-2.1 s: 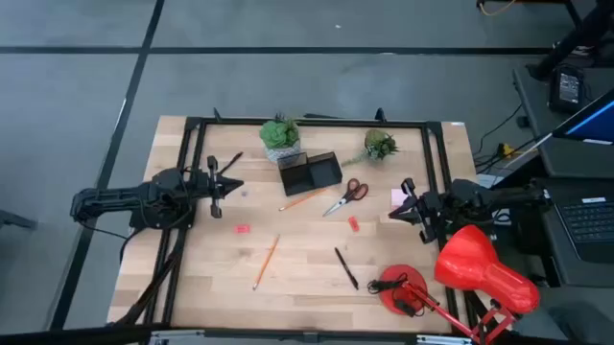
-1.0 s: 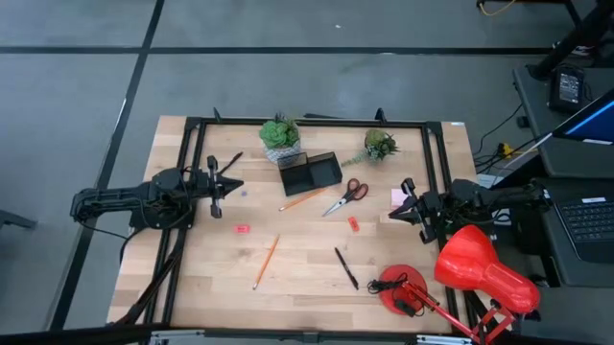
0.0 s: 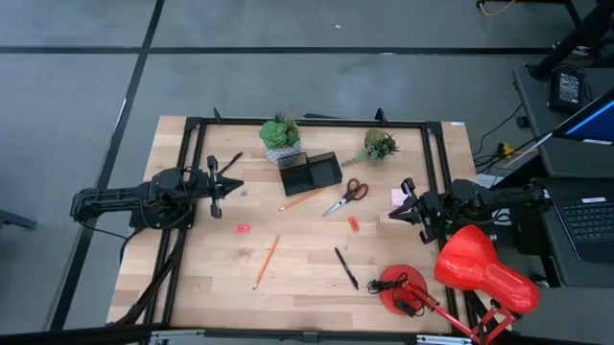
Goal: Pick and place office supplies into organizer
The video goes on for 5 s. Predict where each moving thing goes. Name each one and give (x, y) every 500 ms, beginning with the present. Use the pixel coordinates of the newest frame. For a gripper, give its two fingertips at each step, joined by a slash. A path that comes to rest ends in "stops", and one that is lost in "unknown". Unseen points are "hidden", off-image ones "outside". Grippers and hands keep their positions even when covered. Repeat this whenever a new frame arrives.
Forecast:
robot's right gripper: (390, 217)/(389, 216) (390, 217)/(389, 216) (390, 217)/(389, 216) (390, 217)/(389, 216) (390, 217)/(389, 216) (390, 217)/(389, 216) (389, 216)/(389, 215) (390, 209)/(389, 207) (389, 205)/(388, 204) (388, 195)/(388, 193) (383, 194)/(383, 194)

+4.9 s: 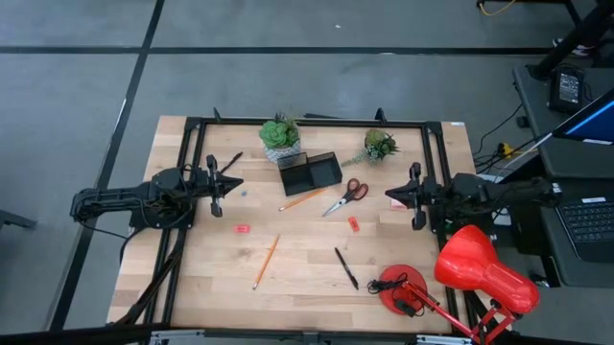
robot's right gripper: (385, 194)/(385, 193) (372, 198)/(372, 197) (370, 201)/(370, 201) (382, 203)/(382, 203) (395, 208)/(395, 208) (403, 210)/(404, 210) (408, 212)/(411, 207) (408, 213)/(412, 204) (409, 210)/(412, 201) (406, 210)/(409, 201) (403, 206)/(406, 197)

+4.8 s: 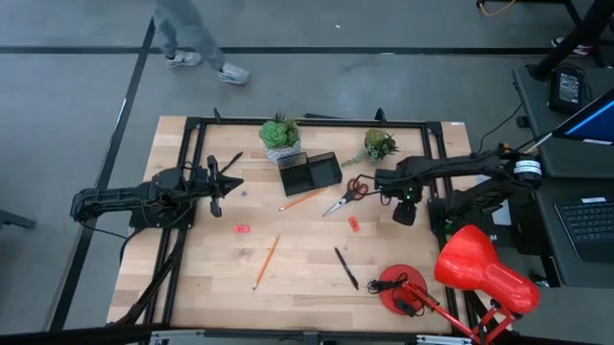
pink sticky note pad: hidden hidden (401, 197) (403, 197) (406, 197) (409, 197) (413, 197) hidden hidden hidden (326, 166)
robot's right gripper: (408, 212)/(412, 203) (401, 205)/(404, 196) (401, 209)/(404, 200) (404, 211)/(407, 202) (406, 212)/(408, 203) (408, 208)/(408, 208) (410, 207)/(410, 207) (389, 197)/(389, 197) (358, 188)/(358, 188) (345, 183)/(345, 183) (337, 172)/(337, 172)

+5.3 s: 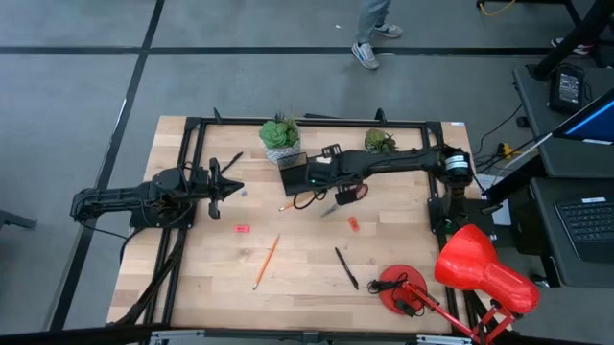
robot's right gripper: (336, 173)/(336, 173) (333, 170)/(333, 170) (331, 172)/(331, 172) (330, 172)/(330, 172) (334, 174)/(334, 174) (332, 174)/(332, 174) (332, 176)/(332, 175) (333, 173)/(331, 168) (326, 166)/(326, 164) (321, 178)/(321, 178) (331, 190)/(331, 190)

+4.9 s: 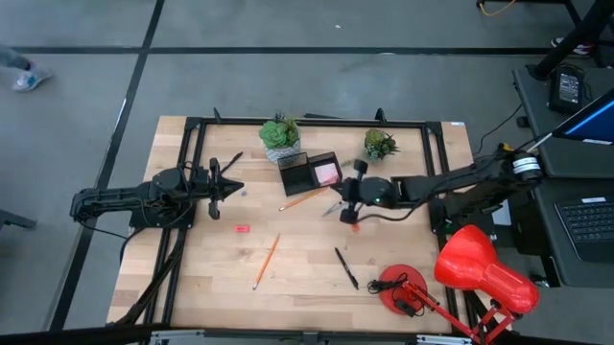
black pen: (228, 166) (228, 166) (228, 166) (228, 166) (228, 166) (228, 166) (228, 166) (228, 167) (230, 168) (243, 159) (271, 156)
robot's left gripper: (244, 185)/(244, 185) (246, 182)/(246, 182) (244, 167)/(245, 168) (233, 166)/(237, 171) (226, 162)/(231, 167) (226, 161)/(230, 166) (228, 164)/(232, 170) (231, 169)/(231, 170) (234, 166)/(235, 167) (244, 159)/(245, 160) (275, 157)/(275, 158)

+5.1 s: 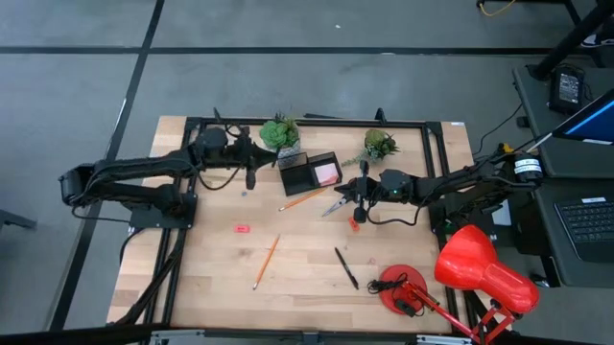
black pen: (276, 155) (285, 157) (292, 156) (296, 156) (297, 158) (297, 160) (296, 161) stops
robot's left gripper: (278, 156)/(278, 158) (285, 157)/(285, 159) (291, 148)/(292, 150) (297, 153)/(298, 154) (298, 156)/(299, 157) (298, 159)/(298, 160) (297, 157)/(299, 161) (297, 155)/(299, 160) (292, 160)/(292, 162) (282, 164)/(282, 164) (275, 169)/(275, 169)
robot's right gripper: (334, 189)/(334, 189) (334, 188)/(334, 187) (333, 188)/(334, 187) (334, 188)/(334, 187) (334, 188)/(334, 187) (334, 188)/(334, 187) (334, 188)/(334, 187) (334, 188)/(334, 187) (334, 188)/(334, 187) (333, 186)/(333, 185) (355, 188)/(355, 187)

